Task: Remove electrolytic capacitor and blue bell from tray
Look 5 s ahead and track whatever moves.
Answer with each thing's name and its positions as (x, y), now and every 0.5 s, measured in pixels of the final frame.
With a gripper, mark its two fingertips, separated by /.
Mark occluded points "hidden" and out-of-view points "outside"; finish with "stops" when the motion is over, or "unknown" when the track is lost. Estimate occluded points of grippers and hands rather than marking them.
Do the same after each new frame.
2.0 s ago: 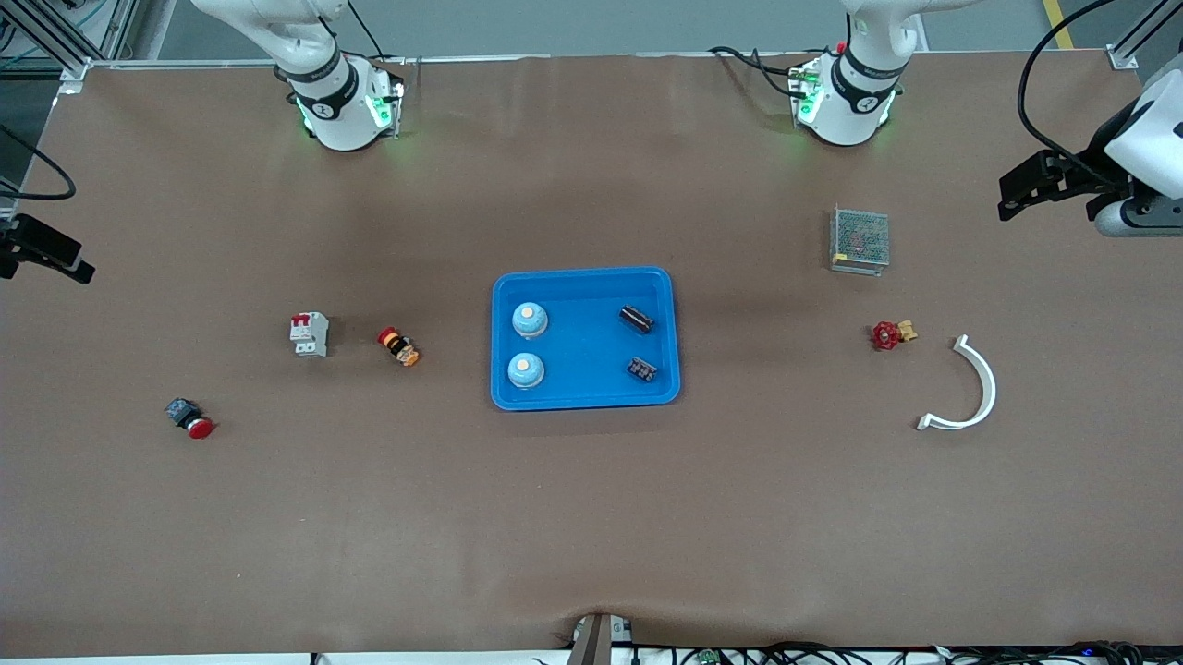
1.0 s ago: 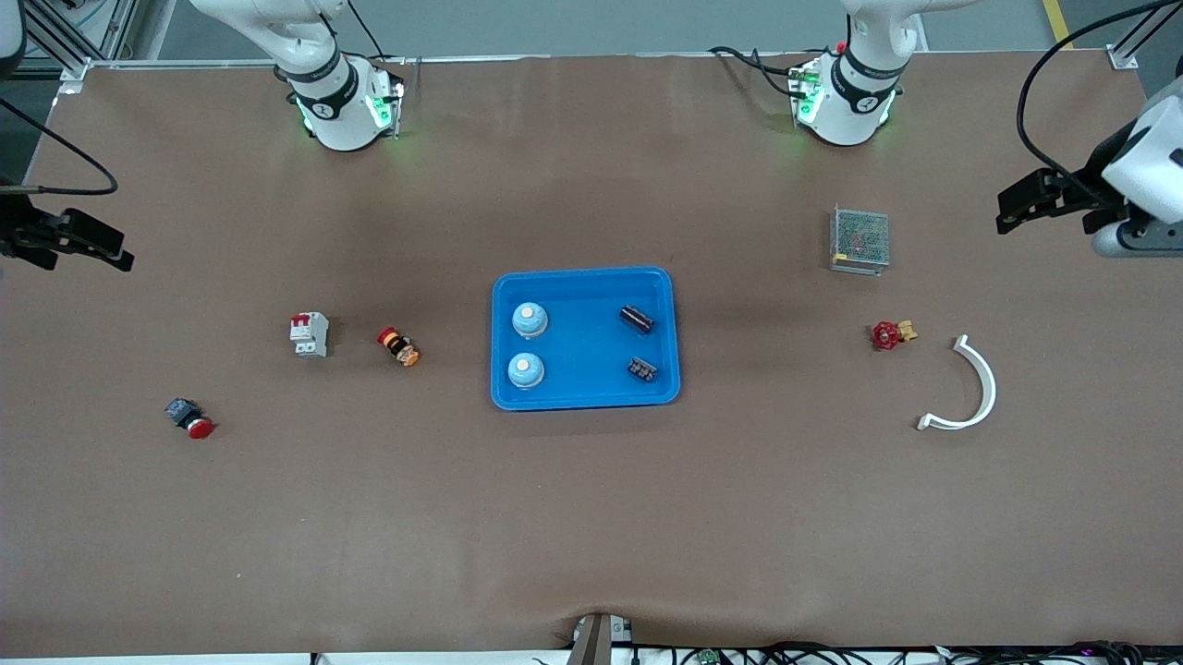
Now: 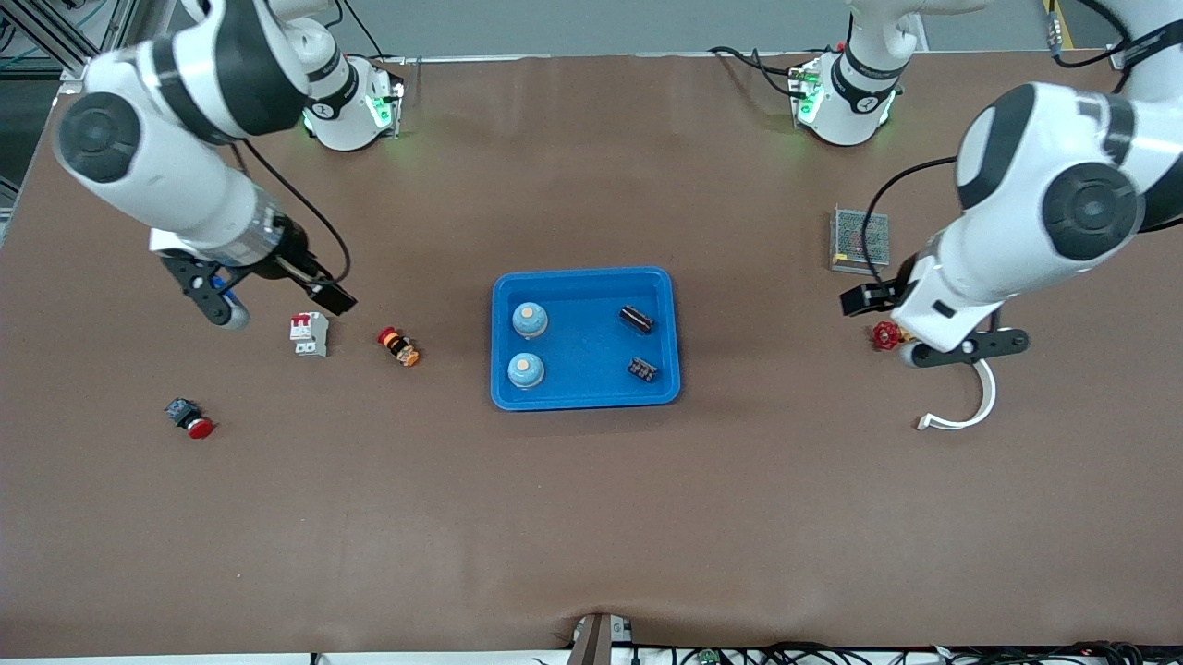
light blue bell: (529, 320) (529, 320) (529, 320) (529, 320) (529, 320) (529, 320) (529, 320) (524, 318) (471, 309) (347, 310) (285, 322)
robot's left gripper: (856, 310)/(920, 299) (773, 313)/(828, 293) (708, 314)/(754, 290) (648, 325)/(683, 299) (621, 325)/(648, 299) (624, 328)/(644, 304) (628, 327)/(637, 316) (634, 333)/(643, 321) (710, 334)/(721, 320) (790, 332)/(801, 319) (817, 323)/(827, 312)
robot's right gripper: (308, 262)/(347, 302) (423, 281)/(440, 330) (473, 293)/(487, 339) (507, 307)/(521, 352) (520, 310)/(534, 352) (525, 302)/(540, 344) (522, 299)/(536, 339) (525, 305)/(536, 334) (464, 296)/(487, 323) (335, 303)/(369, 320) (272, 316)/(309, 326)

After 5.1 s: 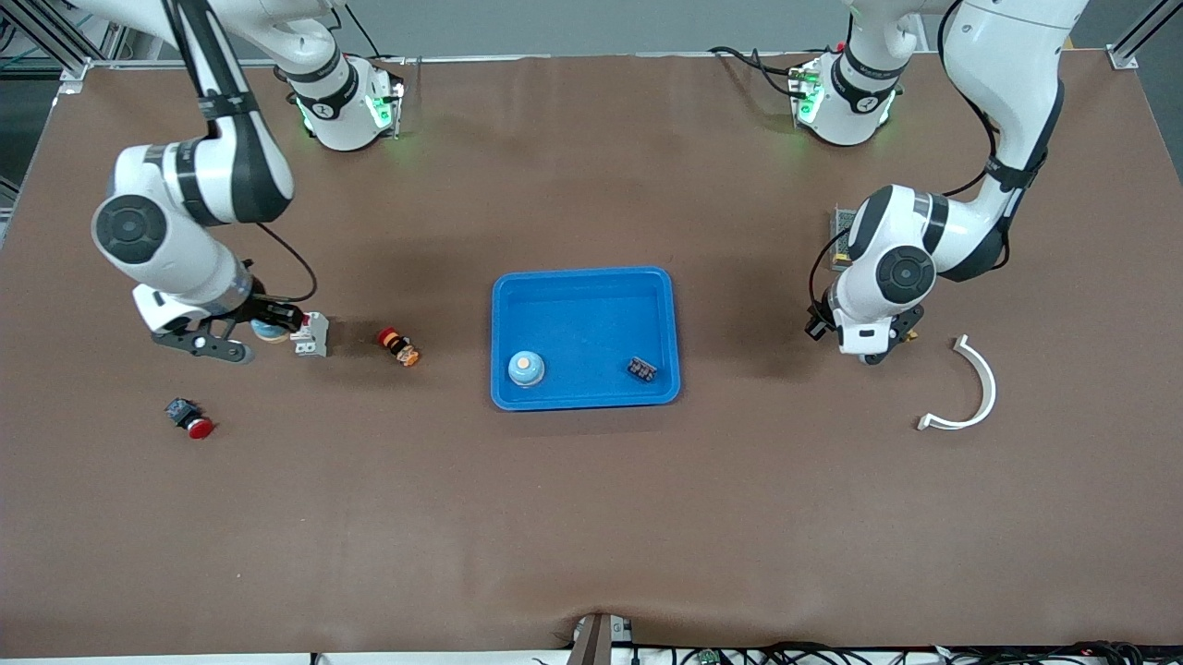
light blue bell: (272, 325) (224, 330) (213, 341) (225, 347) (231, 348) stops
robot's left gripper: (817, 321)/(827, 309) (833, 320)/(843, 309) (835, 322)/(846, 310) (828, 344)/(856, 309) (827, 365)/(853, 326) (784, 383)/(808, 342) (730, 390)/(749, 359) (675, 392)/(691, 367) (647, 375)/(662, 352) (639, 377)/(653, 355) (632, 381)/(645, 359)
robot's right gripper: (254, 319)/(291, 328) (178, 326)/(216, 330) (198, 341)/(233, 345) (212, 346)/(245, 349) (215, 348)/(248, 351) (218, 351)/(251, 354) (222, 352)/(254, 355) (207, 339)/(255, 346) (198, 324)/(244, 345) (300, 327)/(332, 366) (411, 321)/(434, 365)

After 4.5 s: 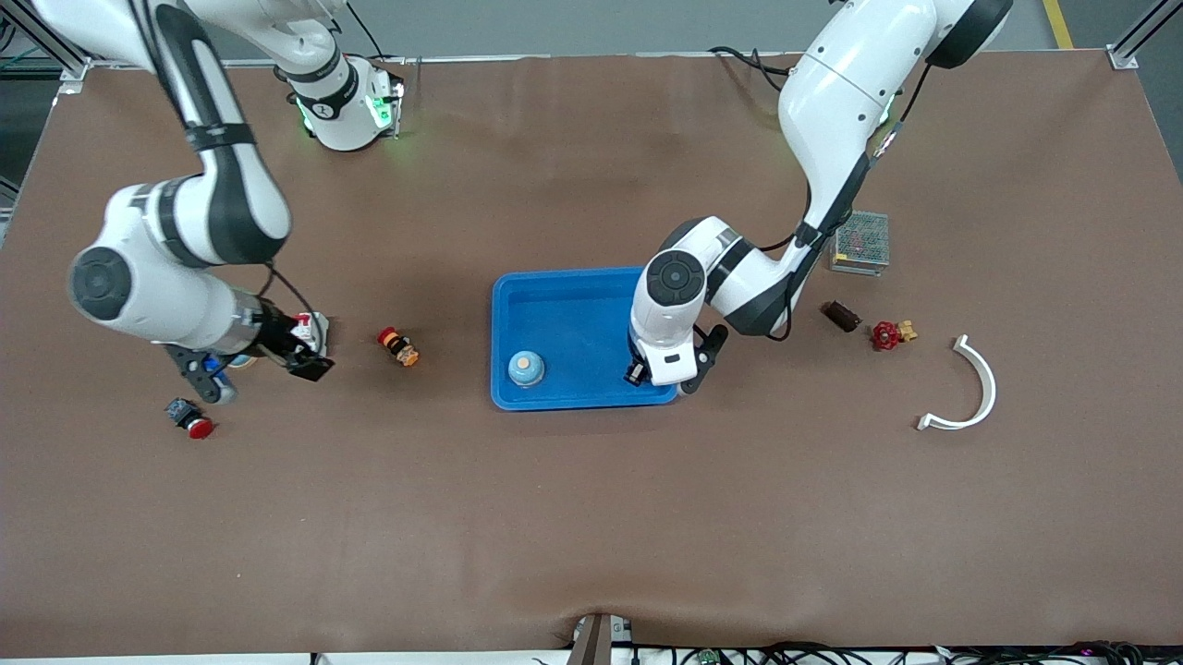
light blue bell: (525, 369) (525, 369) (525, 369) (525, 369) (525, 369) (525, 369) (525, 369) (529, 368) (541, 364) (494, 366) (448, 368)
robot's left gripper: (640, 377)/(653, 355) (632, 381)/(645, 359) (631, 379)/(639, 365) (649, 374)/(661, 360) (731, 375)/(744, 361) (792, 384)/(805, 369) (846, 383)/(858, 368) (864, 381)/(876, 368) (874, 387)/(886, 374) (884, 388)/(896, 376) (896, 388)/(909, 376)
robot's right gripper: (297, 327)/(329, 365) (409, 321)/(431, 365) (476, 322)/(492, 367) (503, 340)/(517, 386) (507, 343)/(521, 388) (513, 344)/(527, 387) (516, 349)/(529, 392) (521, 358)/(532, 387) (533, 351)/(543, 381) (505, 348)/(523, 377) (442, 365)/(469, 388)

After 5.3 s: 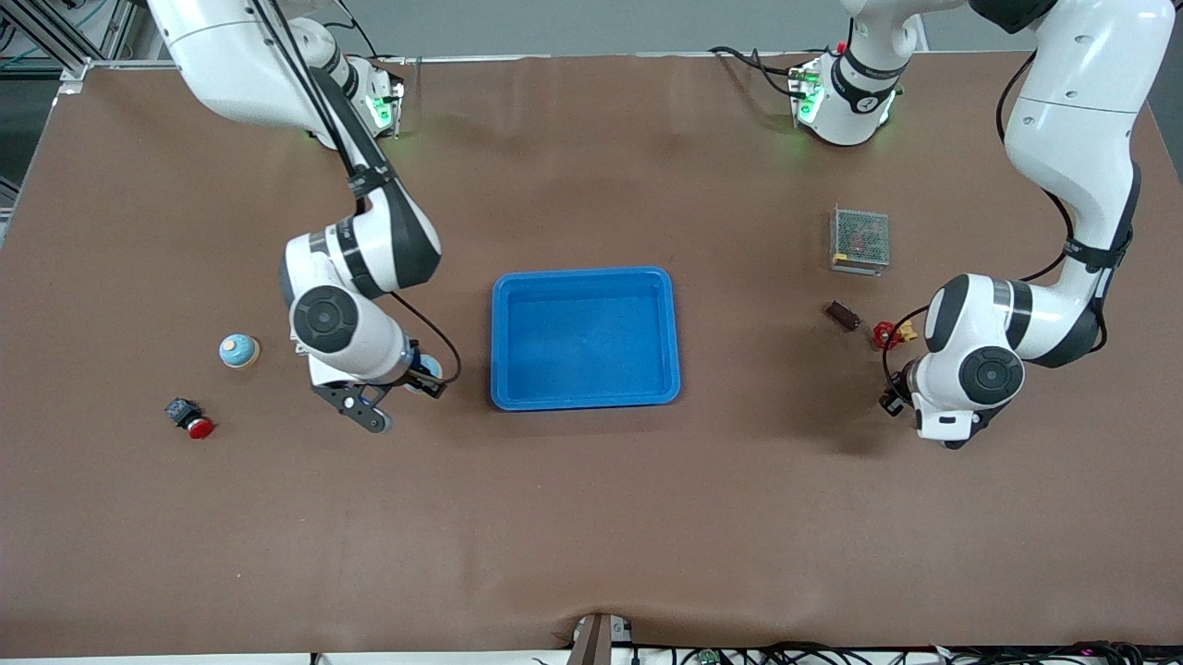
light blue bell: (423, 369) (391, 369) (359, 369) (355, 367) (356, 362) stops
robot's left gripper: (893, 393)/(913, 374) (894, 412)/(931, 376) (912, 419)/(956, 382) (957, 409)/(1014, 378) (978, 386)/(1042, 359) (983, 351)/(1051, 328) (1032, 294)/(1109, 281) (1066, 237)/(1152, 233) (1044, 226)/(1129, 225) stops
robot's right gripper: (407, 367)/(436, 386) (371, 364)/(400, 379) (344, 364)/(373, 376) (341, 364)/(370, 374) (343, 358)/(371, 367) (343, 356)/(372, 366) (343, 356)/(372, 366) (313, 340)/(359, 352) (272, 336)/(326, 350) (176, 333)/(243, 341) (47, 290)/(123, 297)

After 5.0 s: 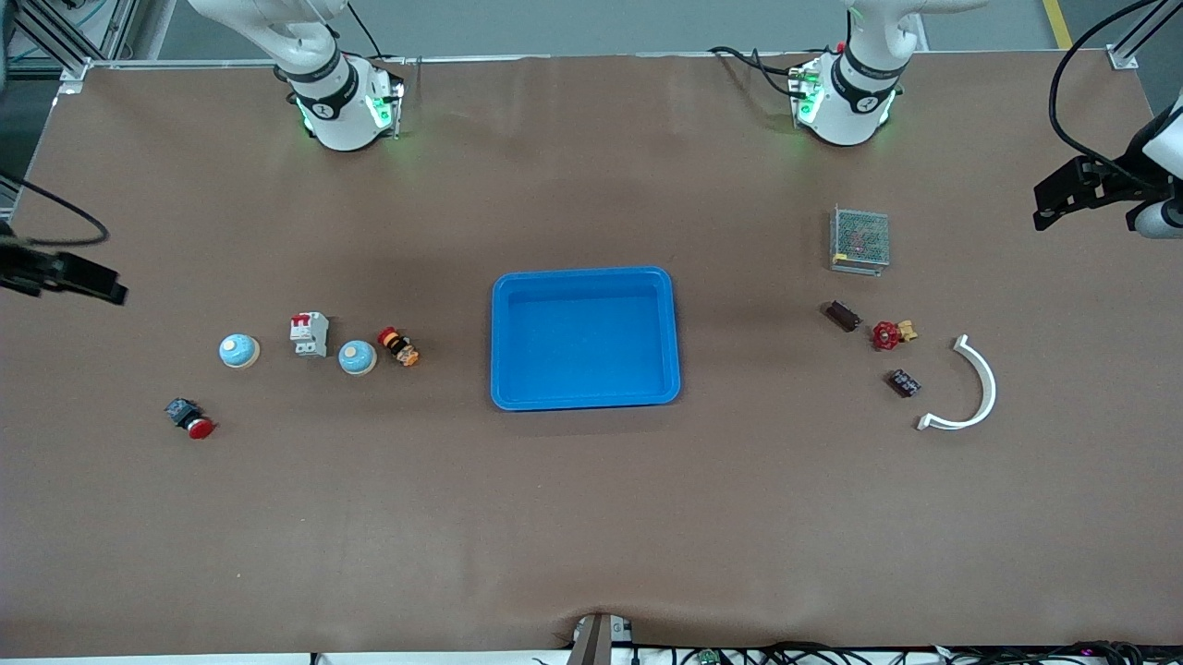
robot's left gripper: (1039, 225)/(1125, 224) (1039, 224)/(1125, 224) (1039, 223)/(1124, 222) (1039, 219)/(1125, 219) (1040, 218)/(1125, 217) (1040, 218)/(1125, 217) (1039, 217)/(1124, 216) (1038, 216)/(1123, 215) (1030, 212)/(1115, 212) (1009, 210)/(1093, 213) (1004, 210)/(1087, 210)
robot's right gripper: (51, 291)/(127, 299) outside/(56, 242) (13, 248)/(94, 255) (21, 250)/(101, 257) (21, 250)/(102, 258) (22, 251)/(102, 258) (21, 251)/(102, 258) (21, 252)/(102, 259) (26, 254)/(107, 260) stops

